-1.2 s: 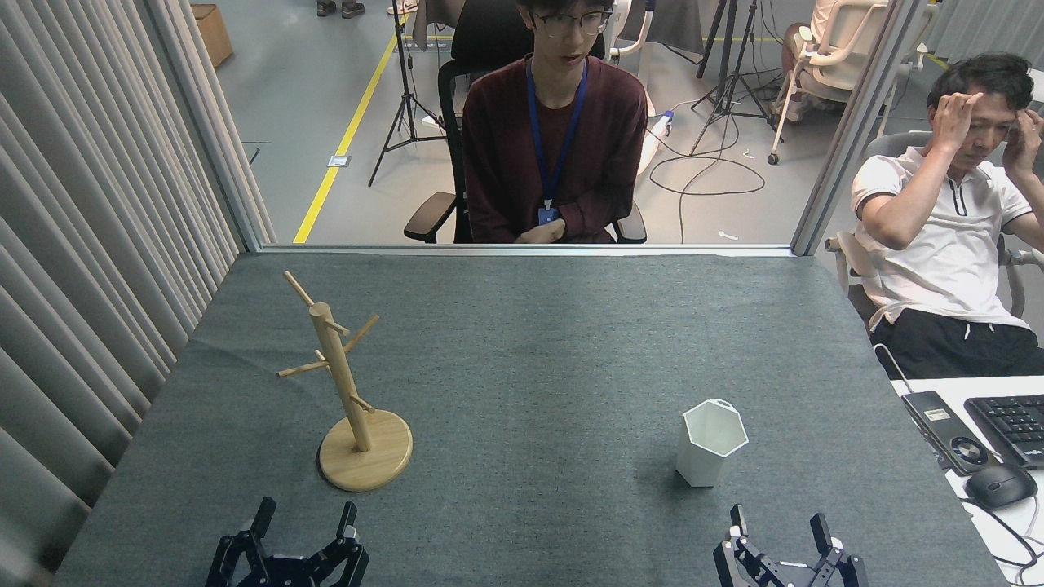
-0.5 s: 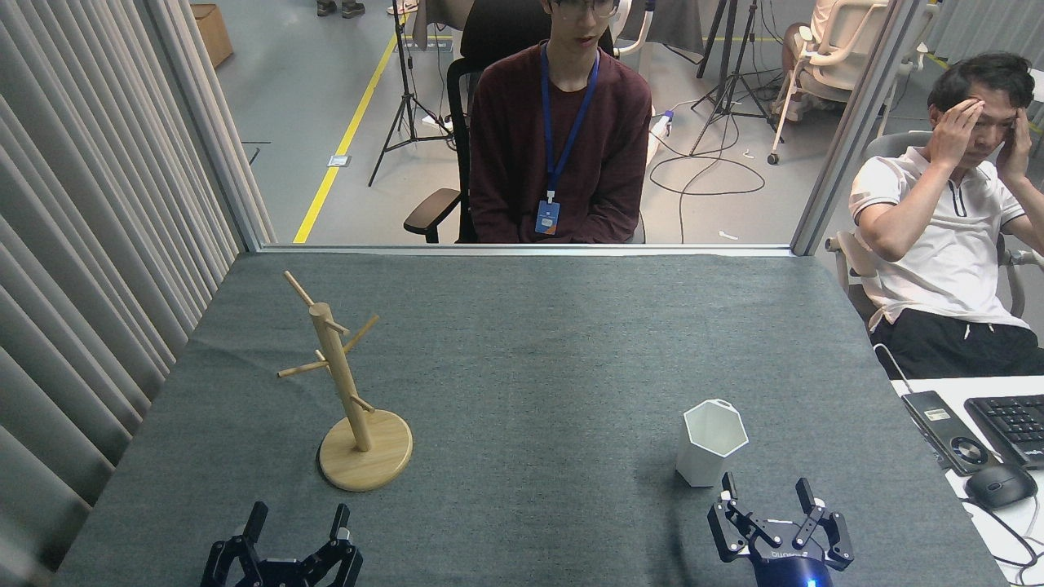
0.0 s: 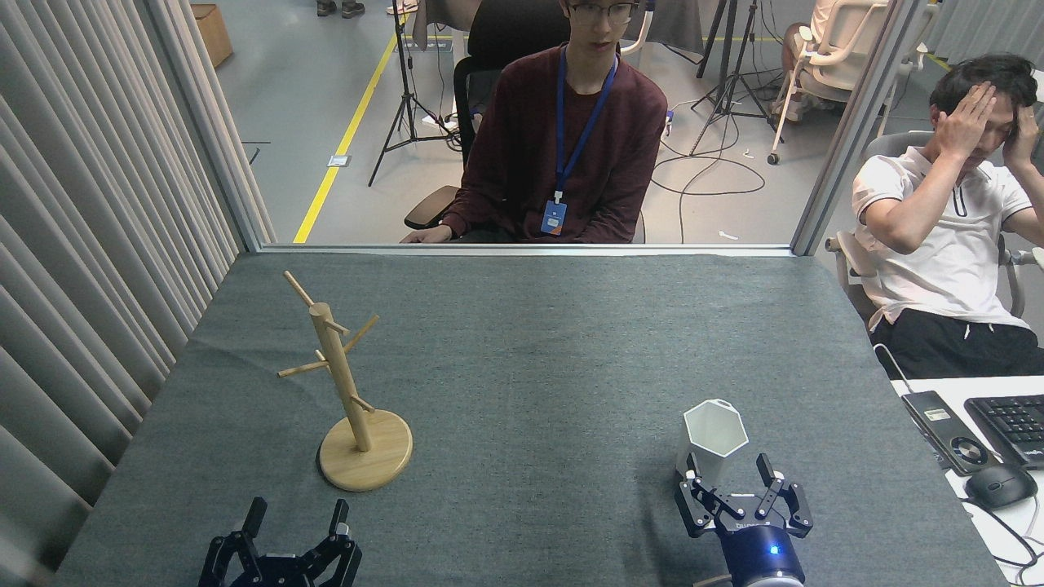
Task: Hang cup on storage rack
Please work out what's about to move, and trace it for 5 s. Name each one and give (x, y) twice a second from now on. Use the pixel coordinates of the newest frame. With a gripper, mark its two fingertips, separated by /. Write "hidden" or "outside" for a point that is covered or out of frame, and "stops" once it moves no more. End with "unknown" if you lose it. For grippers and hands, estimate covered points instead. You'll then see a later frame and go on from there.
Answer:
white hexagonal cup: (710, 442) (708, 441) (704, 430) (617, 401) (532, 419) (482, 454) (462, 480) (455, 485) (431, 472) (342, 443) (259, 414)
robot's left gripper: (267, 497)/(342, 497) (255, 497)/(330, 496) (252, 492)/(328, 492) (353, 479)/(423, 501) (439, 468)/(504, 507) (441, 468)/(505, 507) (440, 463)/(505, 502) (459, 460)/(488, 478) (451, 456)/(481, 472) (322, 426)/(356, 431) (240, 399)/(274, 400)
robot's right gripper: (755, 454)/(692, 456) (738, 436)/(676, 440) (721, 424)/(684, 426) (642, 383)/(601, 393) (531, 409)/(487, 429) (501, 448)/(454, 470) (475, 474)/(427, 500) (489, 479)/(412, 522) (644, 421)/(567, 428) (759, 499)/(684, 494) (762, 494)/(687, 488)

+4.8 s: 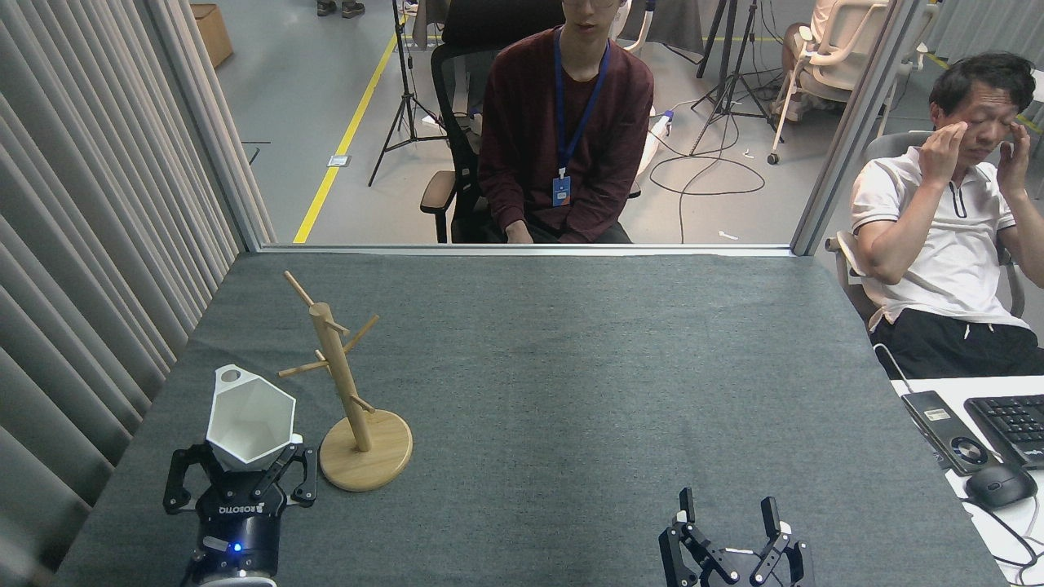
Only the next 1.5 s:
white hexagonal cup: (250, 417) (276, 406) (296, 406) (312, 401)
robot's left gripper: (236, 404)/(271, 404) (256, 394)/(288, 398) (265, 392)/(307, 400) (269, 394)/(340, 407)

